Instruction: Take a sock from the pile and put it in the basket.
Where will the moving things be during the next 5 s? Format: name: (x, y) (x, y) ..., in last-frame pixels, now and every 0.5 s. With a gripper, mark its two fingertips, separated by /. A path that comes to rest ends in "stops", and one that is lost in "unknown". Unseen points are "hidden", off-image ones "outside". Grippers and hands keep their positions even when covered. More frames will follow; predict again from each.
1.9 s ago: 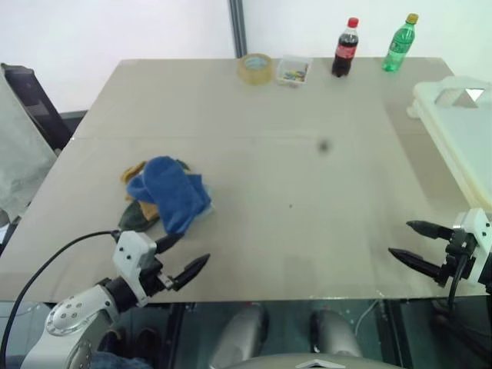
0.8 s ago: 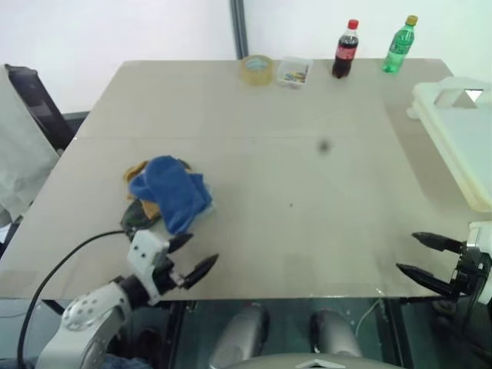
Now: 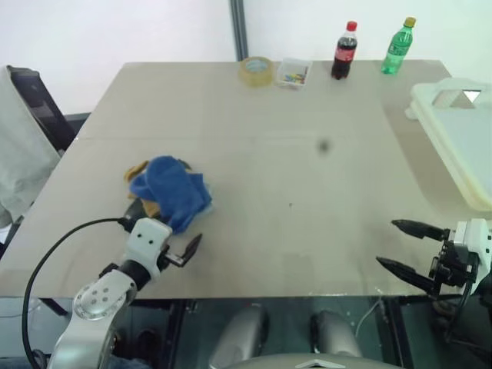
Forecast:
blue sock: (174, 194) (184, 195) (201, 198) (231, 196) (261, 194) (270, 192) (262, 187) (254, 186) (258, 194) (265, 199) (268, 199)
blue sock: (168, 191) (168, 191) (168, 191) (168, 191) (168, 191) (165, 192) (159, 195) (148, 199) (146, 200) (146, 200) (150, 198)
left gripper: (168, 221)/(202, 234) (192, 223)/(210, 229) (226, 221)/(230, 223) (242, 216)/(250, 222) (258, 211)/(271, 222) (248, 187)/(263, 197) (237, 164)/(249, 171) (236, 159)/(250, 167) (228, 164)/(241, 173) (232, 184)/(244, 193) (231, 179)/(243, 186)
right gripper: (391, 221)/(376, 258) (392, 221)/(376, 257) (391, 221)/(374, 257) (388, 217)/(370, 253) (386, 214)/(366, 249) (359, 207)/(339, 237) (300, 202)/(282, 216) (275, 208)/(268, 213) (281, 217)/(279, 220) (304, 223)/(302, 226) (298, 221)/(292, 229)

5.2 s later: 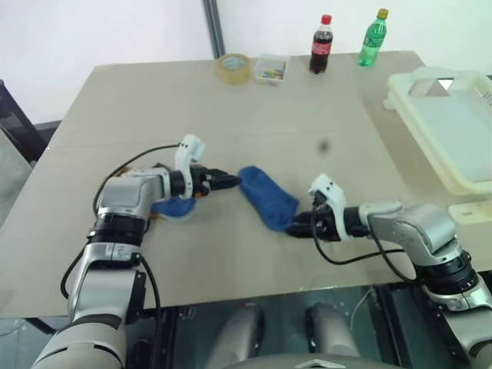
blue sock: (268, 198) (266, 199) (260, 199) (258, 200) (260, 204) (266, 206) (267, 197) (266, 194) (265, 196) (271, 199) (284, 206)
left gripper: (229, 175)/(241, 181) (235, 172)/(248, 179) (237, 172)/(252, 181) (238, 171)/(253, 181) (240, 182)/(250, 189) (246, 194)/(248, 196) (247, 192)/(250, 195) (247, 195)/(251, 197) (250, 196)/(253, 199) (250, 204)/(254, 206) (243, 217)/(251, 221)
right gripper: (293, 219)/(284, 231) (289, 221)/(281, 229) (274, 226)/(268, 231) (270, 226)/(267, 229) (280, 215)/(278, 218) (303, 194)/(301, 197) (299, 204)/(296, 206) (292, 212)/(289, 214) (298, 206)/(295, 209) (308, 205)/(304, 209) (326, 206)/(320, 213)

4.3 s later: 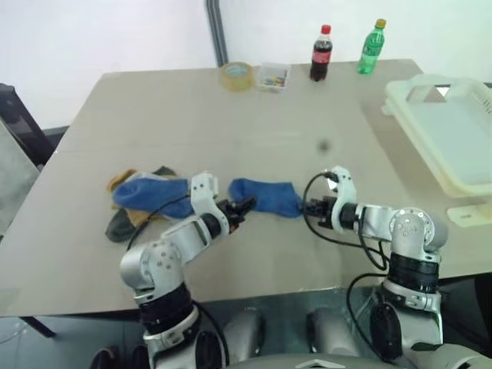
blue sock: (266, 197) (279, 203) (292, 209) (303, 214) (303, 214) (303, 214) (303, 214) (303, 214) (311, 215) (328, 218) (328, 218)
blue sock: (155, 197) (157, 196) (158, 195) (161, 193) (161, 193) (161, 193) (170, 181) (191, 171) (264, 173) (285, 174) (289, 173)
left gripper: (253, 198)/(256, 201) (246, 212)/(252, 215) (239, 225)/(248, 230) (223, 219)/(236, 228) (203, 210)/(216, 217) (188, 203)/(199, 208) (198, 185)/(205, 188) (218, 170)/(221, 172) (291, 178)/(294, 180) (309, 169)/(313, 171) (274, 153)/(281, 155)
right gripper: (301, 204)/(298, 208) (319, 206)/(314, 211) (336, 207)/(329, 215) (360, 199)/(349, 210) (366, 192)/(358, 211) (367, 190)/(362, 216) (364, 194)/(359, 220) (361, 197)/(355, 222) (355, 191)/(349, 217) (355, 184)/(345, 203) (320, 181)/(314, 185)

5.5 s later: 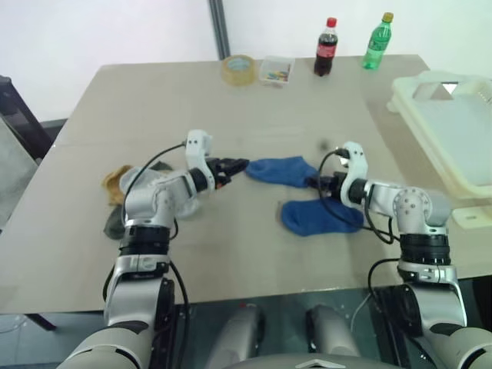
blue sock: (282, 171) (282, 171) (298, 184) (315, 197) (331, 207) (332, 209) (328, 213) (327, 216) (324, 218) (319, 219) (316, 219)
left gripper: (237, 160)/(249, 162) (248, 168)/(251, 171) (261, 181)/(265, 184) (275, 194)/(278, 196) (290, 204)/(293, 207) (291, 204)/(294, 207) (289, 209)/(292, 212) (286, 217)/(289, 220) (283, 217)/(286, 220) (278, 216)/(280, 219) (279, 208)/(282, 211)
right gripper: (308, 179)/(305, 182) (311, 183)/(309, 185) (331, 192)/(329, 195) (350, 202)/(348, 204) (369, 209)/(367, 212) (370, 215)/(368, 218) (364, 218)/(362, 220) (364, 224)/(361, 226) (343, 201)/(331, 214) (337, 202)/(322, 218) (337, 204)/(322, 219)

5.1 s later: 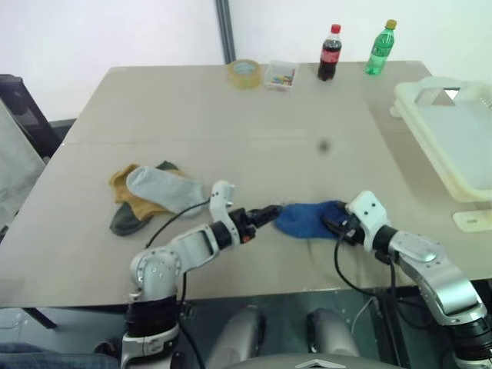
blue sock: (316, 220) (318, 221) (326, 222) (336, 224) (343, 225) (342, 226) (336, 225) (321, 226) (345, 206) (435, 135) (468, 148)
blue sock: (316, 219) (318, 220) (326, 221) (336, 222) (343, 223) (342, 224) (336, 224) (321, 224) (345, 204) (435, 133) (468, 147)
left gripper: (279, 206)/(282, 209) (298, 210)/(301, 214) (309, 201)/(312, 205) (321, 194)/(325, 197) (334, 191)/(339, 193) (335, 191)/(340, 193) (337, 191)/(341, 194) (305, 207)/(321, 223) (307, 185)/(319, 216) (320, 167)/(336, 197) (324, 162)/(343, 191)
right gripper: (337, 204)/(322, 219) (336, 205)/(321, 221) (351, 210)/(335, 226) (370, 215)/(353, 232) (380, 205)/(357, 224) (371, 215)/(347, 225) (339, 220)/(334, 223) (323, 225)/(320, 228) (348, 206)/(345, 208) (442, 134)/(440, 137) (477, 141)/(474, 145)

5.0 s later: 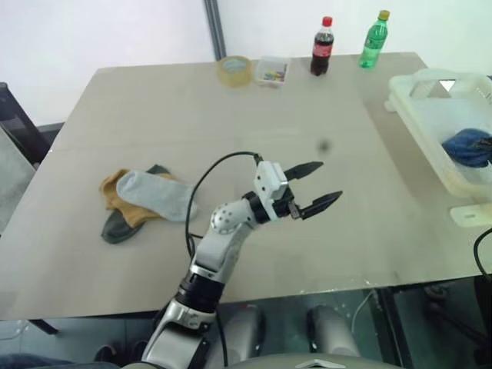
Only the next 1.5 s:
left gripper: (324, 162)/(343, 191) (320, 164)/(338, 192) (279, 179)/(298, 201) (236, 213)/(258, 231)
right gripper: (477, 141)/(474, 145) (480, 124)/(483, 139) (387, 184)/(360, 200) (398, 208)/(380, 234)

